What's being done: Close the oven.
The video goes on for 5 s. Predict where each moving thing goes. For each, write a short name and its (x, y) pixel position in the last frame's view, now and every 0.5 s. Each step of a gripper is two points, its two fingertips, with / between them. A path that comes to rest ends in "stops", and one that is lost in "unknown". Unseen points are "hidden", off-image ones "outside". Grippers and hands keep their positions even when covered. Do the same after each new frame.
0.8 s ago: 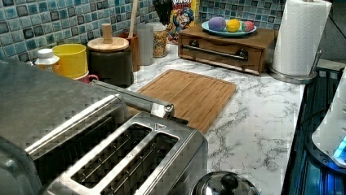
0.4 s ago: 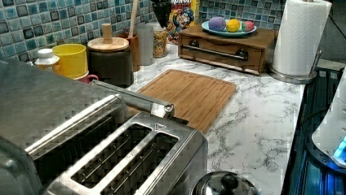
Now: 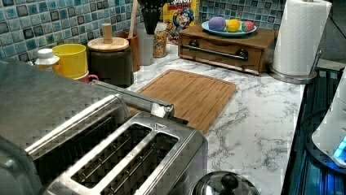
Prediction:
black robot gripper: (149, 34)/(152, 34) (148, 49)/(152, 49) (152, 59)/(155, 60) (145, 74)/(148, 75) (146, 83)/(149, 84) (147, 92)/(151, 94) (146, 97)/(149, 99) (140, 96)/(143, 98) (134, 95)/(137, 96) (133, 92)/(137, 94) (132, 90)/(136, 92)

